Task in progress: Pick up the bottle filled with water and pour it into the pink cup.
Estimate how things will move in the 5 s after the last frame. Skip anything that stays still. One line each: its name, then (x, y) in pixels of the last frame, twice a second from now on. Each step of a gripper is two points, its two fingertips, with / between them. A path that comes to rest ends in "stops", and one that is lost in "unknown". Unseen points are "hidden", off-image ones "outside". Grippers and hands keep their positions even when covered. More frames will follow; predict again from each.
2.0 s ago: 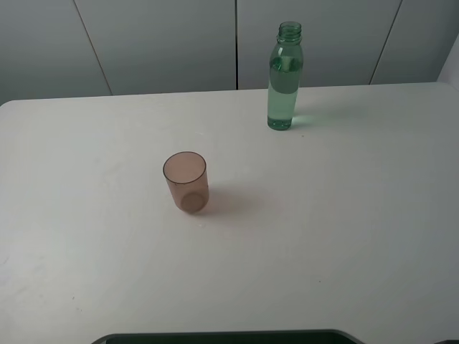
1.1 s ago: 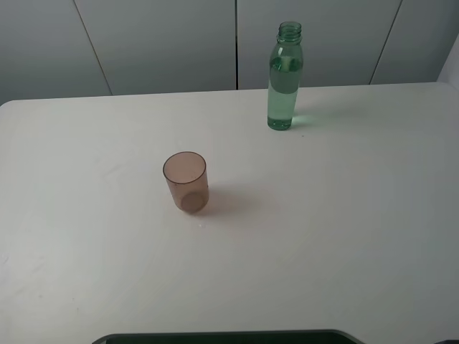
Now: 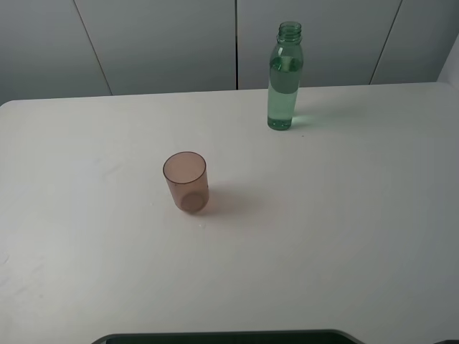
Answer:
black robot gripper: outside outside outside outside (374, 10)/(430, 7) (333, 53)/(385, 51) (298, 75)/(348, 74) (280, 77)/(327, 75) (273, 77)/(317, 76) (270, 74)/(311, 73) (261, 72)/(301, 70)

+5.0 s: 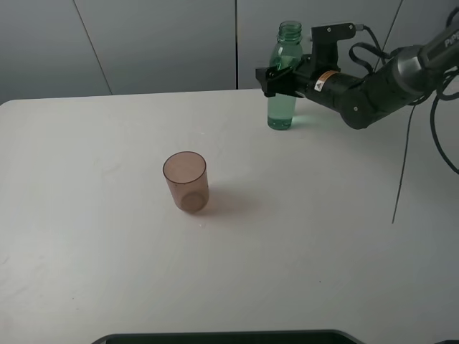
green translucent water bottle: (285, 77) (285, 77) (285, 77) (285, 77) (289, 74) (294, 56) (277, 66) (272, 58) (259, 56) (254, 63) (250, 71)
black robot gripper: (261, 72)/(301, 70) (260, 74)/(301, 72) (269, 75)/(298, 73) (269, 75)/(298, 73) (273, 74)/(302, 70) (274, 57)/(308, 53) (251, 70)/(291, 59) (248, 70)/(286, 52) (236, 74)/(270, 48) (232, 82)/(260, 52) (231, 91)/(252, 57)

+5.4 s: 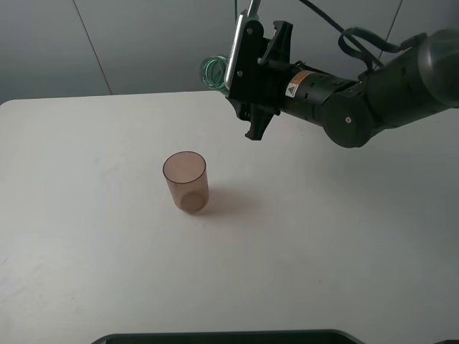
green translucent water bottle: (247, 77) (243, 76) (232, 85) (229, 87) (230, 84) (232, 75) (233, 72) stops
black robot gripper: (229, 97)/(247, 60) (232, 100)/(242, 60) (226, 112)/(230, 67) (226, 114)/(226, 68) (228, 110)/(225, 64) (231, 102)/(227, 56) (232, 99)/(226, 54) (233, 98)/(225, 54) stops

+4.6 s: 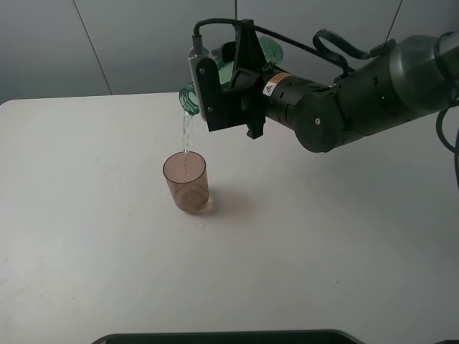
green translucent water bottle: (234, 71) (234, 70) (234, 70) (234, 69) (234, 69) (234, 69) (232, 71) (230, 68) (265, 46) (352, 34) (380, 53)
black robot gripper: (235, 96)/(224, 54) (236, 95)/(223, 54) (236, 95)/(223, 53) (236, 94)/(223, 53) (237, 94)/(222, 52) (236, 94)/(223, 51) (231, 97)/(227, 53) (221, 94)/(236, 52) (244, 59)/(279, 34) (331, 34)/(366, 28) (359, 50)/(391, 49)

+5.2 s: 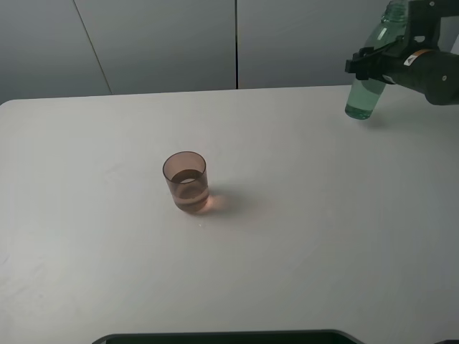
green translucent water bottle: (377, 62) (371, 76) stops
black robot gripper: (356, 59)/(387, 58) (350, 74)/(381, 72) (348, 75)/(382, 72) (344, 72)/(390, 69) outside outside (387, 24)/(453, 29) (401, 81)/(457, 88) (429, 184)/(458, 192) (453, 206)/(458, 215) outside

